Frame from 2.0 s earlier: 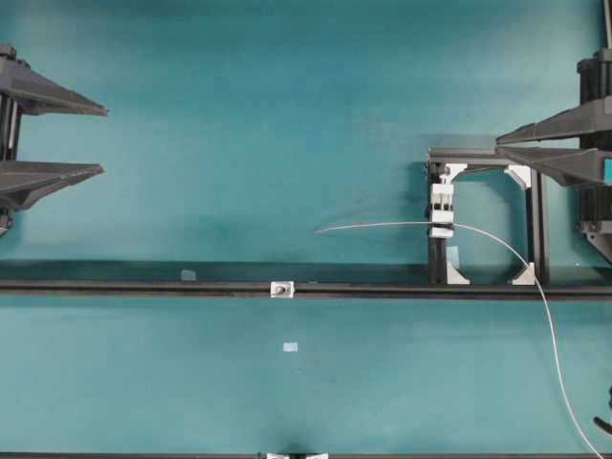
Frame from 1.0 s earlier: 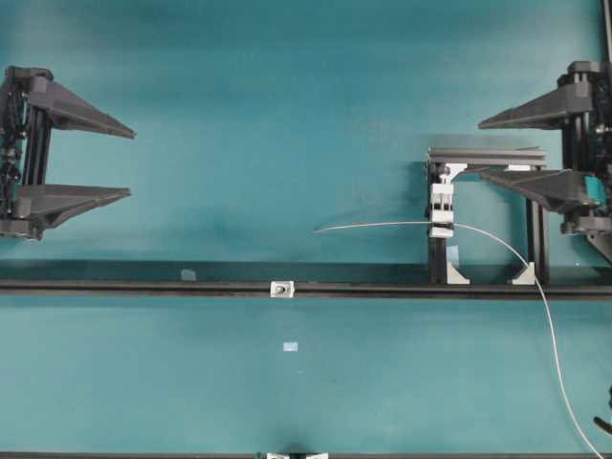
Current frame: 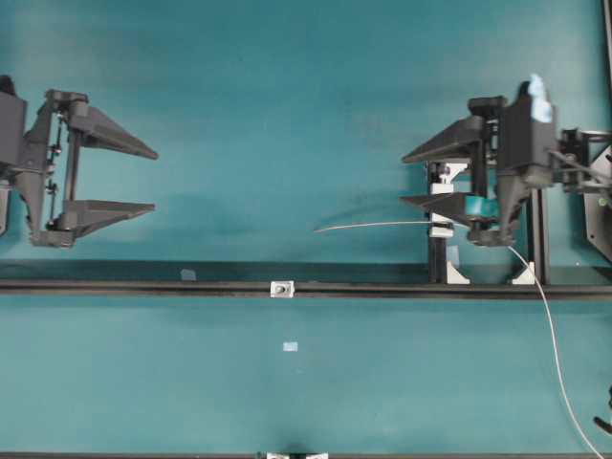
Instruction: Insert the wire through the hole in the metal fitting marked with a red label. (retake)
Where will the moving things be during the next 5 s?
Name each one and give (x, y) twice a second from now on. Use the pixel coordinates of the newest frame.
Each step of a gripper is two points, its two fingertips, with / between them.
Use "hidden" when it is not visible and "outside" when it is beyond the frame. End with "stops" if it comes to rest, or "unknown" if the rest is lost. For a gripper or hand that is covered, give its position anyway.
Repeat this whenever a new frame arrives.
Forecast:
thin white wire: (518, 256) (518, 256) (518, 256) (518, 256) (518, 256) (518, 256) (517, 254) (504, 258) (484, 268) (482, 273) (483, 280)
robot's left gripper: (158, 162)/(154, 208) (173, 171)/(170, 214) (175, 172)/(172, 216) (175, 172)/(173, 215) (175, 172)/(172, 215) (175, 173)/(172, 216) (175, 172)/(172, 215) (174, 173)/(171, 215) (174, 172)/(172, 215) (183, 168)/(181, 212) (215, 194)/(211, 237)
robot's right gripper: (412, 206)/(414, 161) (383, 224)/(386, 181) (371, 230)/(374, 189) (364, 234)/(367, 194) (359, 236)/(362, 196) (358, 232)/(360, 199) (357, 218)/(357, 217) (357, 215)/(357, 214) (364, 194)/(364, 193) (373, 195)/(373, 194) (372, 236)/(372, 235)

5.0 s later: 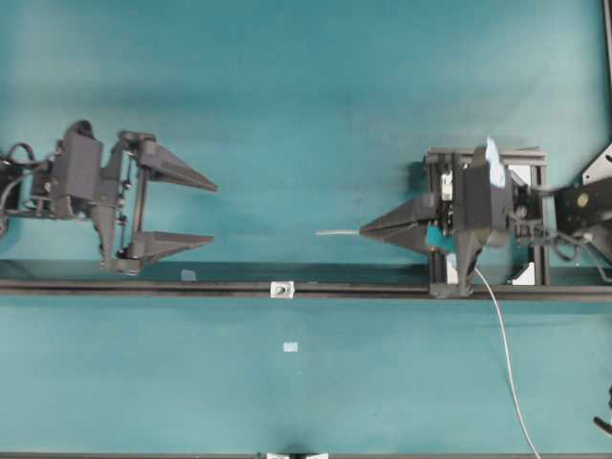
thin white wire: (483, 279) (468, 306) (454, 314) (452, 316) (452, 318) (452, 318) (451, 319) (446, 320) (435, 322) (422, 323) (414, 322)
robot's left gripper: (214, 194)/(210, 237) (237, 223)/(231, 265) (254, 243)/(248, 284) (259, 250)/(252, 289) (259, 250)/(253, 290) (261, 251)/(255, 291) (264, 252)/(257, 292) stops
robot's right gripper: (372, 236)/(372, 235) (363, 287)/(363, 286) (353, 293)/(353, 292) (350, 293)/(350, 292) (351, 295)/(351, 294) (351, 295)/(351, 294) (350, 295)/(350, 294) (346, 298)/(346, 297) (331, 292)/(331, 291) (315, 291)/(315, 289) (308, 291)/(308, 290)

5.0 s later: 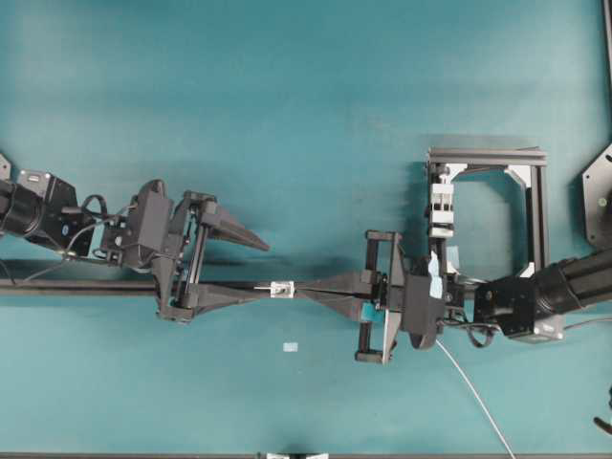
thin white wire: (414, 322) (414, 322) (414, 322) (414, 322) (414, 322) (413, 322) (408, 328) (394, 338) (375, 338) (358, 333) (351, 329)
robot's left gripper: (266, 254)/(260, 292) (266, 264)/(263, 285) (273, 273)/(271, 291) (269, 285)/(269, 285) (267, 287)/(267, 287) (267, 288)/(267, 288) (264, 289)/(264, 289) (253, 286)/(253, 286) (221, 276)/(221, 276) (186, 265)/(186, 265) (167, 259)/(167, 259)
robot's right gripper: (308, 291)/(308, 290) (307, 291)/(307, 290) (307, 292)/(307, 291) (307, 291)/(307, 290) (306, 292)/(306, 291) (307, 308)/(312, 271) (308, 316)/(313, 269) stops

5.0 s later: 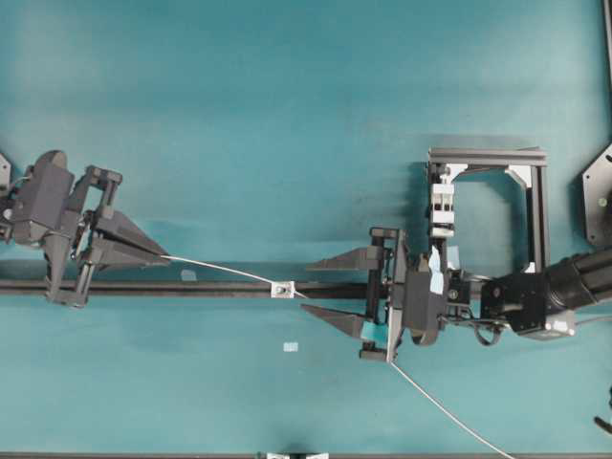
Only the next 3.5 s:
robot's left gripper: (166, 259)/(166, 259) (170, 263)/(170, 263) (175, 241)/(165, 286) (175, 235)/(163, 286) (175, 213)/(166, 265) (172, 193)/(167, 244) (174, 186)/(168, 239) (175, 185)/(169, 238)
robot's right gripper: (309, 315)/(314, 269) (309, 315)/(314, 269) (309, 315)/(314, 269) (309, 315)/(314, 269) (315, 308)/(321, 261) (322, 291)/(328, 243) (333, 275)/(340, 227) (332, 269)/(340, 222)

